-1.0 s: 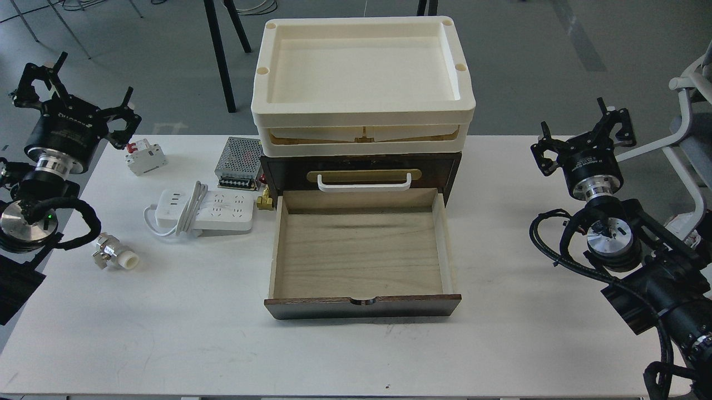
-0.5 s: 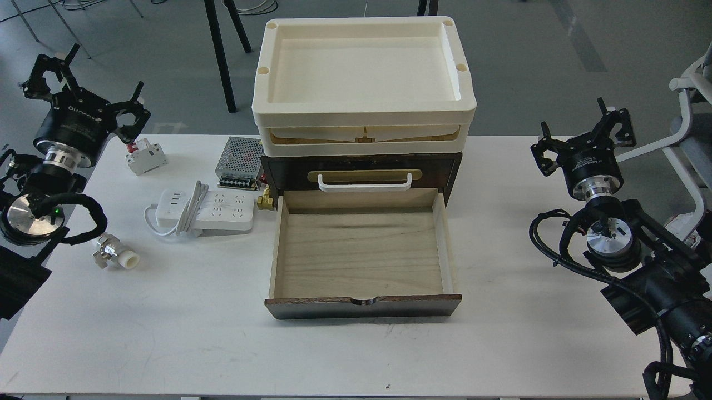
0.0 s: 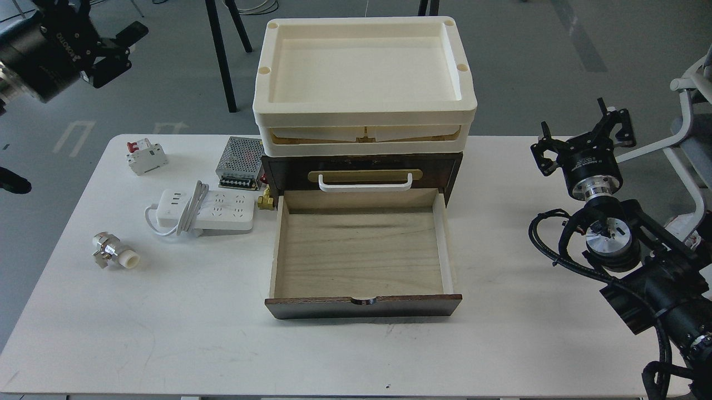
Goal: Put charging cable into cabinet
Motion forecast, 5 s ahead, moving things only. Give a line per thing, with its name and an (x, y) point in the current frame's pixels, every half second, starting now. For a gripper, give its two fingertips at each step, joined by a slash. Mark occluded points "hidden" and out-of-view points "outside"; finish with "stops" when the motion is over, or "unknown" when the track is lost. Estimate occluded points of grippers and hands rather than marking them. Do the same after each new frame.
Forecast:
white power strip with cable: (204, 210) (204, 210) (204, 210) (203, 210) (187, 188) (166, 151) (184, 79) (277, 33) (432, 202) (391, 258) (368, 250)
robot's left gripper: outside/(149, 44) (202, 123)/(164, 116) (201, 199)/(167, 185) (193, 213)/(180, 208) (187, 209)/(185, 209) (146, 149)/(144, 148) (69, 18)/(67, 17) (265, 11)/(263, 9) (405, 199)/(404, 196) (373, 243)/(371, 240) (345, 240)/(343, 239)

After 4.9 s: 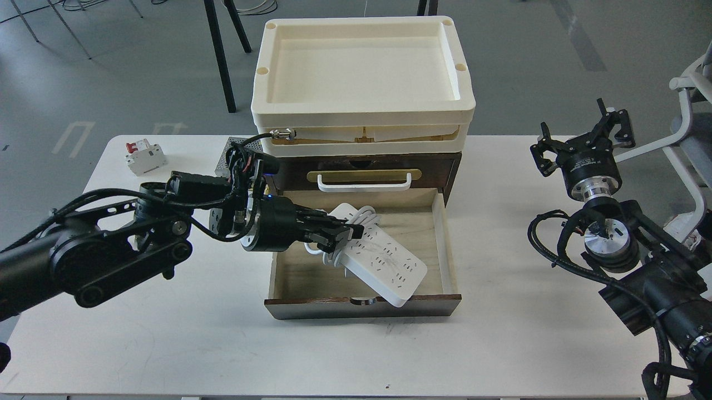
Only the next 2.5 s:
white power strip with cable: (372, 253) (352, 233) (323, 228) (332, 245) stops
robot's left gripper: (351, 239)/(348, 238) (333, 221)/(330, 220) (308, 218)/(303, 218) (337, 235)/(312, 232) (310, 28)/(315, 70) outside

